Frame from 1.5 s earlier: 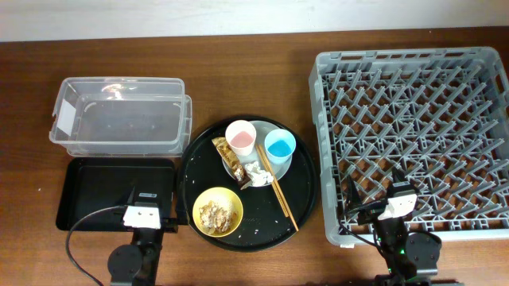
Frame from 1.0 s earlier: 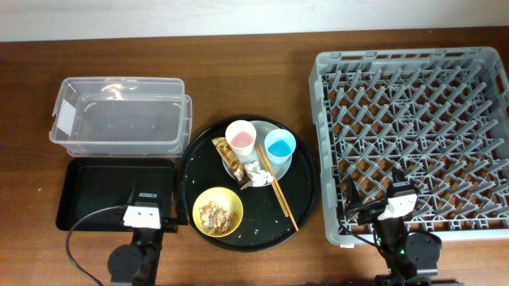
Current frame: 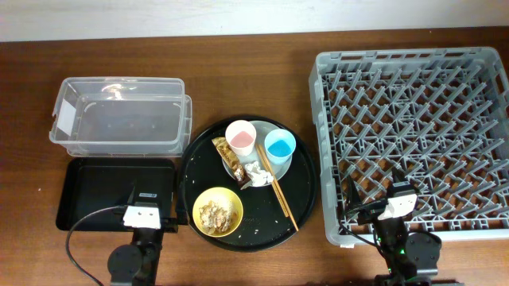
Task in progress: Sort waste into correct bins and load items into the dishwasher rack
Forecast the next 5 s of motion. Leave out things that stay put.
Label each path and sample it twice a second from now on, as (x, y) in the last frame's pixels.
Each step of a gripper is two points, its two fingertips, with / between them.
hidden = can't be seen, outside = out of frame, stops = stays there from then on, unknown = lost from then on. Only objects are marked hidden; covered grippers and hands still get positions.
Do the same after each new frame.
yellow bowl: (218, 212) (218, 212) (218, 212) (218, 212) (218, 212) (218, 212) (218, 212) (174, 197) (126, 192) (104, 190) (102, 185)
food scraps: (216, 217) (216, 217) (216, 217) (216, 217) (216, 217) (216, 217) (216, 217) (174, 204) (123, 202) (106, 202) (115, 198)
robot's left gripper: (138, 180)/(181, 183) (151, 172)/(198, 193) (201, 162)/(223, 169) (234, 185)/(243, 187) (238, 211)/(247, 213) (237, 218)/(245, 219) (240, 217)/(240, 217) (230, 190)/(230, 190) (127, 173)/(127, 173) (111, 167)/(111, 167) (115, 158)/(115, 158)

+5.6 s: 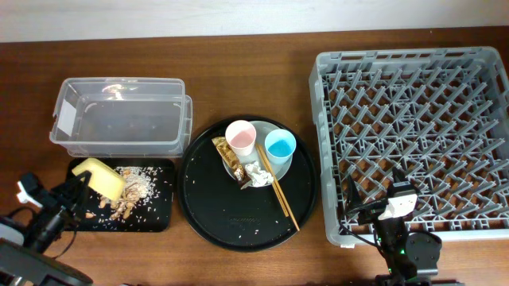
yellow bowl: (99, 179) (126, 167) (154, 156) (199, 189) (212, 206) stops
gold snack wrapper: (231, 161) (231, 161) (231, 161) (231, 161) (231, 161) (231, 161) (231, 161) (230, 161) (218, 156) (178, 142) (114, 129)
robot's left gripper: (91, 173)/(91, 173) (100, 177)/(100, 177) (153, 156)/(153, 156) (217, 182)/(217, 182) (231, 209)/(231, 209) (215, 188)/(232, 191) (212, 166)/(221, 164) (218, 161)/(226, 158) (223, 155)/(223, 155) (133, 129)/(133, 129) (94, 122)/(102, 113)

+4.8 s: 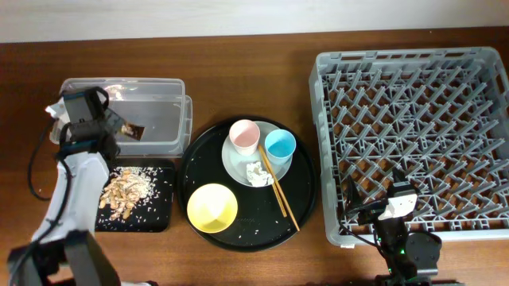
gold snack wrapper: (122, 126) (102, 133) (98, 134) (98, 134) (98, 134) (98, 134) (98, 134) (98, 134) (98, 134) (98, 134) hidden
crumpled white napkin: (258, 174) (258, 174) (258, 174) hidden hidden hidden (146, 137) stops
pink cup: (244, 137) (244, 137) (244, 137) (244, 137) (244, 137) (244, 137) (244, 137) (244, 137) (244, 137) (243, 132) (234, 135)
robot's left gripper: (99, 121)/(99, 121) (108, 118)/(126, 103) (221, 169)/(245, 169) (246, 177)/(267, 178) (255, 173)/(256, 173) (143, 128)/(143, 128) (129, 130)/(163, 114) (210, 149)/(228, 148) (227, 141)/(242, 138) (231, 139)/(231, 139) (210, 137)/(210, 137)

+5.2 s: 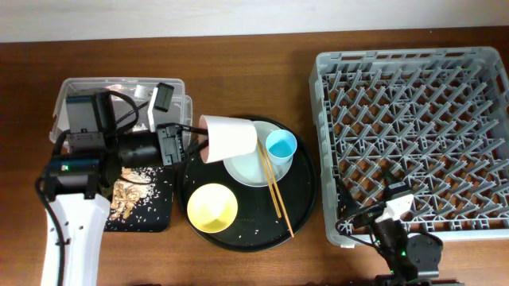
pink cup: (228, 138) (230, 139) (247, 148) (276, 157) (274, 151) (274, 148) (276, 144) (307, 112) (363, 69) (371, 81) (345, 108)
robot's left gripper: (215, 135)/(215, 135) (218, 135)/(218, 135) (237, 142)/(237, 142) (265, 149)/(265, 149) (264, 146)/(264, 146) (263, 151)/(264, 153) (259, 151)/(263, 154) (200, 125)/(218, 123) (186, 130)/(220, 125) stops
robot's right gripper: (341, 181)/(379, 169) (323, 167)/(344, 146) (293, 184)/(281, 149) (284, 180)/(275, 152) (278, 171)/(271, 151) (278, 167)/(272, 146) (277, 163)/(272, 144) (307, 133)/(305, 114) (355, 81)/(366, 85) (352, 94)/(373, 95) (332, 110)/(363, 111)

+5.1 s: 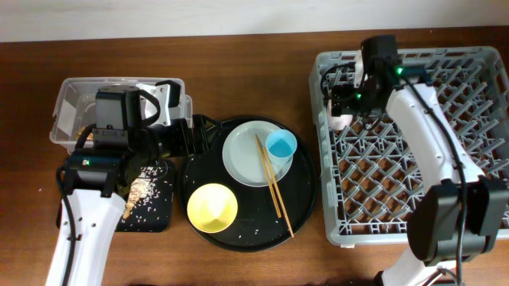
blue cup: (281, 147) (281, 147) (281, 147) (284, 145) (269, 128) (250, 111) (269, 114) (286, 116) (287, 113) (297, 109) (322, 121)
wooden chopstick: (278, 192) (278, 192) (278, 192) (283, 193) (287, 193) stops
robot's left gripper: (186, 131)/(220, 126) (194, 128)/(227, 123) (259, 138)/(276, 137) (271, 144)/(274, 144) (255, 115)/(255, 115) (238, 112)/(238, 112) (270, 110)/(270, 110) (276, 113)/(276, 113) (276, 114)/(276, 114) (280, 126)/(281, 127) (237, 132)/(247, 127)
robot's right gripper: (334, 107)/(366, 108) (348, 88)/(390, 89) (348, 88)/(390, 89) (348, 88)/(390, 89) (348, 88)/(390, 89) (336, 94)/(375, 95) (324, 126)/(329, 108) (296, 132)/(297, 116) (287, 134)/(288, 120) (299, 121)/(300, 109) (348, 96)/(365, 97)

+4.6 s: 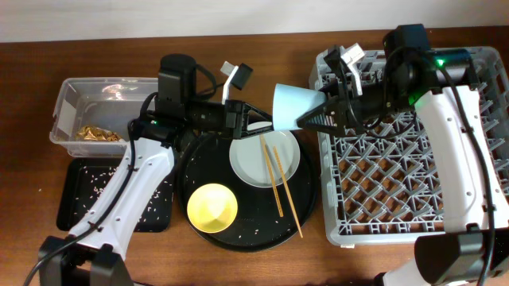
blue cup: (299, 108) (328, 124) (356, 140) (362, 157) (354, 170) hidden hidden (352, 172) stops
robot's left gripper: (280, 125)/(281, 126) (234, 132)/(244, 128) (229, 138)/(244, 131) (225, 142)/(247, 133) (224, 142)/(247, 133) (164, 131)/(186, 114) (153, 141)/(178, 118) stops
robot's right gripper: (299, 120)/(301, 108) (360, 109)/(379, 110) (357, 144)/(376, 145) (355, 162)/(373, 164) (345, 167)/(378, 170) (299, 160)/(322, 154) (269, 170)/(278, 167) (255, 171)/(274, 166) (267, 167)/(281, 163) (274, 168)/(285, 165) (280, 168)/(280, 168)

